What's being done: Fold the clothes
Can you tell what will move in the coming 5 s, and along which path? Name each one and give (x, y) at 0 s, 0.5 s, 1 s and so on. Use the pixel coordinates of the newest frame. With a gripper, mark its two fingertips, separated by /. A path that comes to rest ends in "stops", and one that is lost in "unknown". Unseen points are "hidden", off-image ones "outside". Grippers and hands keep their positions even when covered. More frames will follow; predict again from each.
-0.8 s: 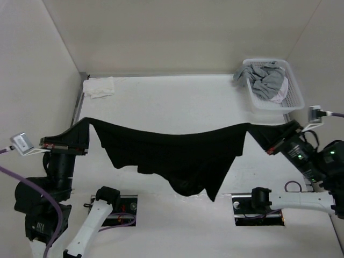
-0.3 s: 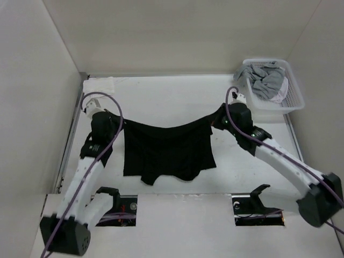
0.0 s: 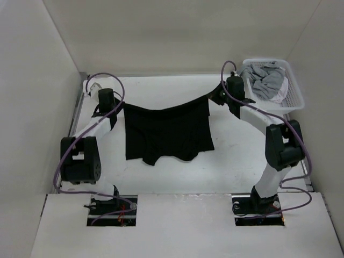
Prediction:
black tank top: (168, 132) (171, 116) (172, 123) (174, 127) (175, 128) (176, 129) (172, 133) (168, 136) (169, 137) (173, 139) (174, 141)
robot's left gripper: (120, 102)/(121, 101) (126, 97)/(127, 96) (129, 120)/(130, 120) (125, 133)/(126, 132) (123, 146)/(125, 143) (172, 135)/(174, 134) (149, 144)/(151, 142) (150, 139)/(152, 137) (157, 137)/(159, 136) (161, 134)/(163, 133) (149, 131)/(152, 129)
robot's right gripper: (207, 95)/(207, 95) (211, 92)/(211, 92) (216, 114)/(216, 114) (221, 125)/(221, 125) (220, 129)/(223, 132) (215, 127)/(217, 128) (205, 143)/(206, 143) (209, 139)/(215, 142) (198, 137)/(199, 138) (210, 141)/(210, 141) (187, 126)/(187, 126)

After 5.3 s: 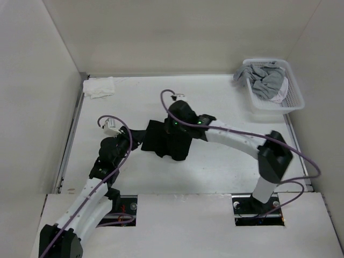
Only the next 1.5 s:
robot's left gripper: (142, 132)/(145, 130) (137, 135)/(141, 132) (156, 136)/(160, 133) (144, 130)/(147, 127)
robot's right gripper: (165, 127)/(165, 127) (148, 135)/(154, 135) (168, 146)/(168, 146) (171, 150)/(173, 150)

